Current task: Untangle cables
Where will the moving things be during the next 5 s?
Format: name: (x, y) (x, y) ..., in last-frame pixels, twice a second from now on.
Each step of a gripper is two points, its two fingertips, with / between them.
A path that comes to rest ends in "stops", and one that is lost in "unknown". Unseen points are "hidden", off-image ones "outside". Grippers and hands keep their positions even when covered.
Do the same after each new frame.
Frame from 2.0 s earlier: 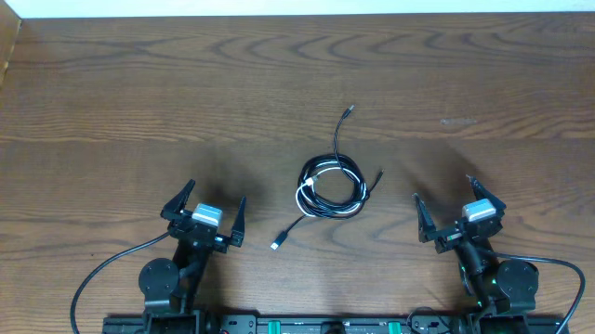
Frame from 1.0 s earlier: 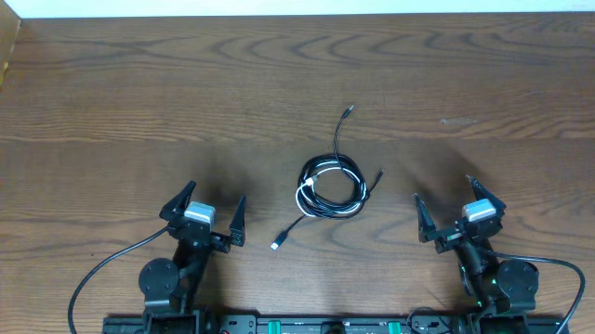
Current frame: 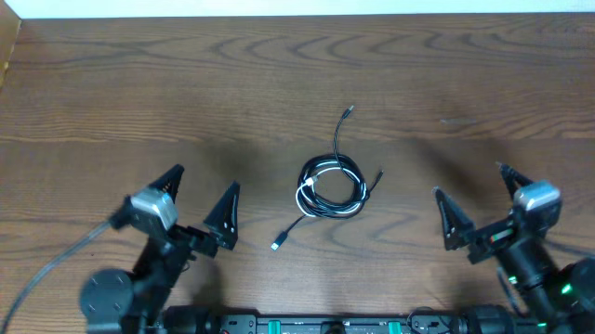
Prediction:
white USB cable: (328, 190) (328, 190) (328, 190) (328, 190) (328, 190) (328, 190) (329, 190) (327, 191) (320, 192) (322, 181) (330, 171)
long thin black cable: (335, 182) (335, 182) (335, 182) (335, 182) (335, 182) (335, 182) (335, 182) (331, 182) (320, 184) (321, 174) (329, 166)
black USB cable: (329, 190) (329, 190) (329, 190) (329, 190) (329, 190) (329, 190) (330, 190) (327, 187) (318, 179) (319, 167) (328, 159)
robot's left gripper: (184, 165)/(236, 183) (232, 140)/(267, 156) (220, 179)/(261, 184) (253, 175)/(293, 200) (245, 170)/(286, 191) (249, 166)/(285, 184) (244, 164)/(281, 181) (244, 164)/(281, 180) (247, 167)/(278, 181) (286, 172)/(303, 183) (300, 140)/(328, 161)
robot's right gripper: (440, 189)/(497, 167) (425, 174)/(474, 162) (396, 199)/(438, 186) (358, 140)/(398, 153) (379, 198)/(415, 203) (353, 173)/(381, 191) (352, 178)/(373, 193) (363, 188)/(363, 189) (352, 179)/(352, 179) (333, 141)/(334, 140) (336, 121)/(337, 121)

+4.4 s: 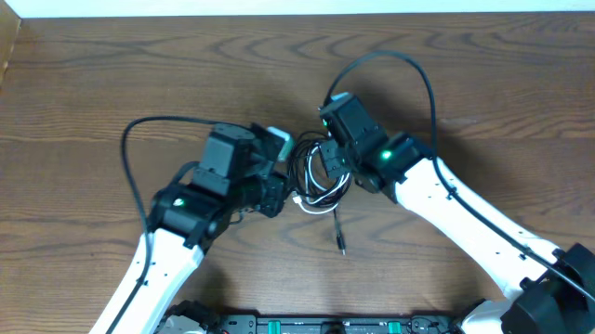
white USB cable: (321, 183) (329, 173) (336, 163) (326, 156) (304, 153) (305, 151) (298, 154) (301, 153) (301, 153) (304, 151) (314, 146)
long thin black cable: (320, 176) (328, 167) (336, 158) (326, 150) (306, 146) (308, 145) (303, 151) (306, 151) (306, 151) (308, 147) (317, 139)
black USB cable: (317, 169) (326, 161) (335, 153) (327, 145) (309, 141) (311, 140) (306, 145) (308, 145) (308, 145) (310, 142) (320, 136)
robot's left gripper: (277, 174)/(295, 184) (300, 147)/(325, 165) (308, 116)/(336, 143) (327, 119)/(329, 120) (263, 112)/(264, 113) (282, 110)/(283, 111) (280, 112)/(282, 113) (282, 114)/(284, 115) (282, 114)/(284, 115) (282, 114)/(284, 115) (288, 116)/(289, 117)
robot's right gripper: (334, 146)/(334, 146) (336, 125)/(336, 125) (346, 122)/(346, 122) (375, 136)/(376, 136) (449, 116)/(453, 116) (347, 152)/(372, 133) (322, 146)/(343, 128) (327, 161)/(348, 141) (323, 158)/(342, 140) (319, 156)/(332, 143) (350, 132)/(350, 132)

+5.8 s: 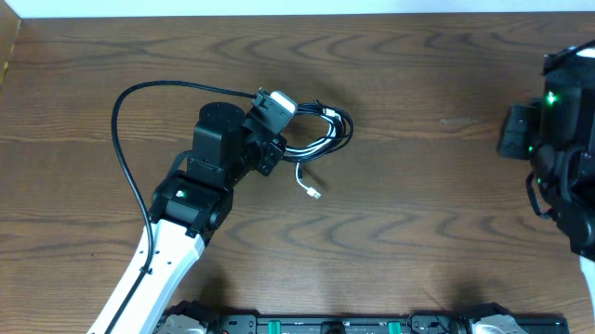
white USB cable: (311, 142) (311, 142) (311, 142) (311, 142) (309, 141) (317, 140) (308, 139) (316, 136) (332, 136) (351, 132) (382, 133)
long thin black cable: (315, 134) (315, 134) (315, 134) (315, 134) (313, 132) (320, 131) (311, 130) (320, 128) (334, 129) (349, 122) (372, 122)
black USB cable: (319, 131) (319, 131) (319, 131) (319, 131) (317, 130) (325, 128) (318, 127) (327, 124) (340, 125) (357, 118) (385, 112)
robot's left gripper: (278, 117)/(280, 118) (278, 117)/(280, 118) (279, 116)/(280, 117) (279, 116)/(280, 117) (280, 116)/(281, 117) (284, 119)/(285, 120) (273, 118)/(274, 119) (289, 108)/(290, 109) (314, 120)/(316, 122) (314, 121)/(316, 123) (283, 107)/(317, 140)
robot's right gripper: (529, 104)/(536, 104) (383, 134)/(418, 109) (345, 136)/(366, 110) (343, 132)/(356, 114) (342, 128)/(351, 116) (356, 121)/(356, 121) (458, 89)/(458, 89) (413, 111)/(465, 90) (354, 127)/(389, 99) (371, 115)/(371, 115) (451, 102)/(451, 102)

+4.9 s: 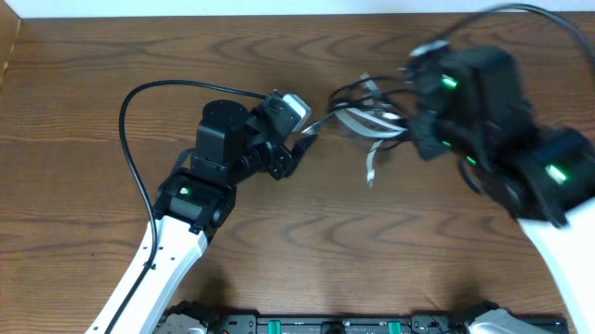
white USB cable: (372, 125) (409, 154) (354, 156) (343, 156) (363, 151) (406, 141) (475, 132) (476, 100) (427, 92) (388, 121) (366, 148)
long thin black cable: (364, 111) (391, 150) (345, 159) (336, 162) (340, 162) (355, 152) (383, 140) (379, 127) (361, 122) (358, 134) (343, 150)
black USB cable: (377, 106) (410, 131) (357, 137) (347, 140) (366, 132) (411, 116) (488, 110) (486, 82) (429, 68) (389, 91) (373, 119)
robot's left gripper: (292, 112)/(315, 136) (282, 106)/(318, 138) (300, 106)/(333, 141) (300, 113)/(332, 149) (317, 134)/(318, 135) (310, 133)/(311, 135) (301, 131)/(302, 132) (299, 128)/(300, 130) (301, 127)/(306, 132) (318, 82)/(347, 119) (326, 87)/(348, 122)
robot's right gripper: (423, 102)/(423, 102) (456, 110)/(456, 110) (358, 110)/(358, 110) (359, 113)/(359, 113) (374, 110)/(374, 110) (462, 87)/(462, 87) (593, 95)/(593, 95) (553, 65)/(553, 65) (431, 45)/(431, 45) (407, 64)/(407, 64) (385, 84)/(385, 84)

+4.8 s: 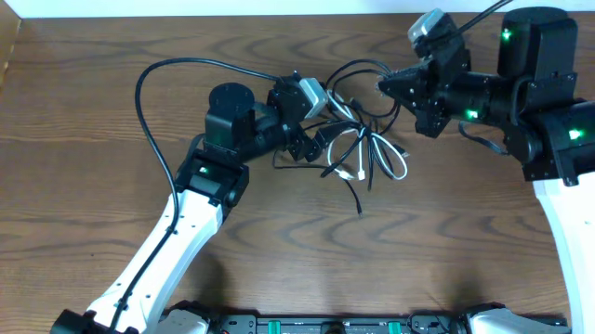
white USB cable: (363, 144) (374, 155) (372, 158) (391, 154) (444, 141) (491, 134) (509, 137) (435, 139) (395, 150) (387, 150) (385, 153)
long thin black cable: (341, 148) (347, 153) (345, 155) (350, 153) (371, 146) (393, 141) (402, 140) (365, 152) (337, 165) (328, 166) (320, 166)
black USB cable: (367, 113) (383, 132) (383, 138) (403, 125) (456, 110) (504, 109) (525, 116) (435, 116) (387, 142) (370, 153) (368, 154)
robot's left gripper: (325, 86)/(348, 121) (327, 88)/(347, 121) (334, 95)/(342, 108) (336, 105)/(337, 107) (335, 109)/(336, 111) (332, 114)/(332, 116) (329, 113)/(330, 114) (327, 113)/(328, 114) (327, 115)/(328, 116) (327, 115)/(328, 116) (298, 118)/(321, 137)
robot's right gripper: (383, 82)/(383, 82) (400, 103)/(400, 103) (402, 114)/(402, 114) (426, 96)/(426, 96) (514, 69)/(514, 69) outside outside (442, 68)/(442, 68) (369, 104)/(405, 86) (415, 116)/(466, 108) (391, 140)/(435, 126)

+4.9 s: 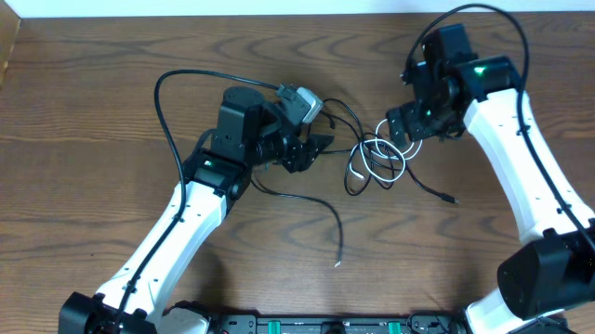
white USB cable: (385, 153) (384, 153) (383, 153) (381, 153) (381, 153) (379, 147) (377, 140) (374, 139) (372, 139) (371, 142) (370, 144)
long thin black cable: (321, 167) (316, 164) (312, 161) (312, 161) (312, 161) (312, 158) stops
black USB cable: (368, 154) (366, 153) (364, 153) (364, 153) (363, 154) (363, 149) (363, 143) (362, 142) stops
robot's left gripper: (310, 118)/(330, 138) (266, 111)/(293, 127) (262, 113)/(291, 130) (262, 113)/(291, 130) (262, 113)/(291, 130) (262, 113)/(291, 130) (264, 114)/(293, 131) (264, 114)/(293, 131) (264, 114)/(293, 131) (266, 114)/(294, 131) (303, 128)/(324, 148)
robot's right gripper: (393, 136)/(438, 123) (385, 145)/(425, 128) (381, 142)/(418, 121) (389, 142)/(423, 117) (389, 153)/(405, 141) (397, 141)/(401, 139) (391, 141)/(410, 131) (390, 139)/(406, 130) (395, 138)/(395, 138) (407, 107)/(407, 107) (402, 77)/(402, 77)

